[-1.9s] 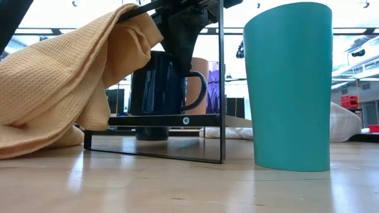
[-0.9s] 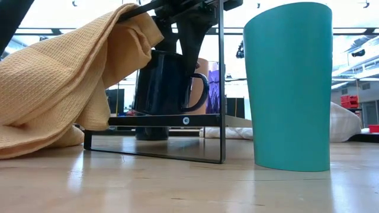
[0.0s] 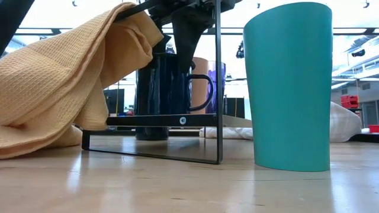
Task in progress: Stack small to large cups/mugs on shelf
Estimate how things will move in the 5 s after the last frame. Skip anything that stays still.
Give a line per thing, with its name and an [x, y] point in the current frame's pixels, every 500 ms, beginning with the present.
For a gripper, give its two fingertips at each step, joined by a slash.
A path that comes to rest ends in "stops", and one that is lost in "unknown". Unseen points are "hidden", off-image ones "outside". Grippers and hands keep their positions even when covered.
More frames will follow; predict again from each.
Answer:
left gripper: [184, 74]/[160, 67] [169, 75]/[146, 70] [173, 78]/[153, 72] outside outside outside outside outside outside outside [135, 40]/[127, 41]

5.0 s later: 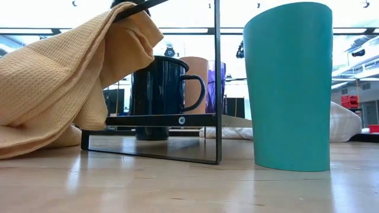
dark blue enamel mug: [152, 124] [152, 124] [152, 124] [152, 124] [152, 124] [151, 124] hidden hidden hidden [182, 33] [207, 5]
left gripper: [135, 40]/[127, 41] [140, 77]/[131, 77] [144, 98]/[134, 98] [147, 111]/[137, 110] [147, 116]/[140, 115] [146, 108]/[144, 107] [150, 86]/[147, 84] [157, 66]/[154, 65] [164, 48]/[162, 47] [172, 29]/[170, 29] [195, 0]/[193, 0]

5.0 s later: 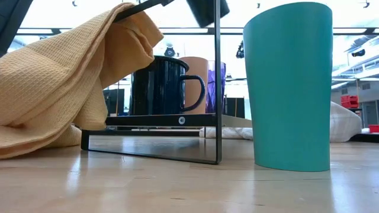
dark blue enamel mug: [161, 88] [161, 88] [161, 88] [161, 88] [161, 88] [161, 88] [160, 87] [152, 87] [142, 88] stops
dark blue enamel mug: [207, 5] [223, 0] [228, 21] [231, 37] [234, 52] [231, 58] [226, 62] [217, 65] [205, 69] [206, 66] [209, 64]
left gripper: [195, 0]/[193, 0] outside [216, 12]/[212, 12] [217, 27]/[213, 27] [219, 42]/[215, 42] [216, 50]/[212, 50] [211, 53]/[207, 53] [207, 55]/[203, 55] [201, 57]/[198, 57] [203, 53]/[199, 53] [205, 51]/[201, 51]

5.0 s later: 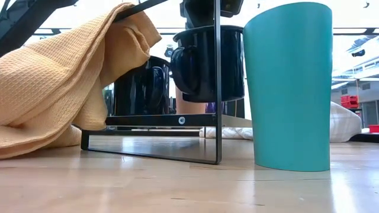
dark blue enamel mug: [209, 64] [204, 76] [194, 78] stops
left gripper: [205, 51]/[201, 51] [203, 62]/[200, 62] [197, 64]/[193, 64] [198, 63]/[194, 65] [198, 60]/[195, 65] [198, 53]/[195, 61] [197, 28]/[194, 34] outside outside outside [121, 0]/[111, 5]

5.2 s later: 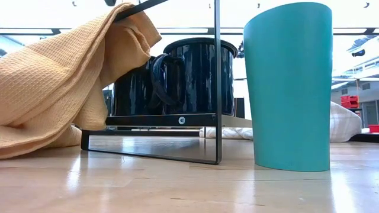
tall teal plastic cup: [290, 87] [290, 87] [290, 87] [290, 87] [290, 87] [290, 87] [290, 87] [290, 87] [290, 87] [293, 85] [318, 77]
left gripper: [121, 0]/[111, 5] [108, 0]/[98, 18] [92, 4]/[80, 29] [91, 4]/[78, 29] [89, 3]/[78, 29] stops
right gripper: outside outside outside outside outside [281, 31]/[269, 40] [286, 43]/[274, 52] [289, 53]/[279, 61] [287, 57]/[281, 61] [287, 58]/[283, 60] [300, 52]/[296, 54]

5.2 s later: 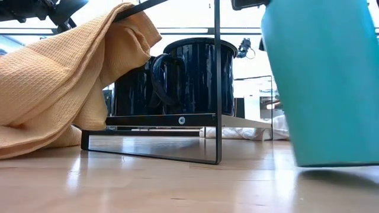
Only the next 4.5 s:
tall teal plastic cup: [327, 73] [310, 44] [291, 38] [257, 53] [243, 57] [235, 55] [243, 54] [238, 61] [236, 67] [233, 74]
right gripper: [305, 50]/[301, 52] [298, 27]/[295, 29] [289, 23]/[286, 25] [263, 39]/[261, 40] [251, 43]/[249, 44] [245, 42]/[242, 43] [249, 42]/[246, 42] [243, 49]/[241, 49] [240, 55]/[238, 55] [237, 61]/[234, 61]

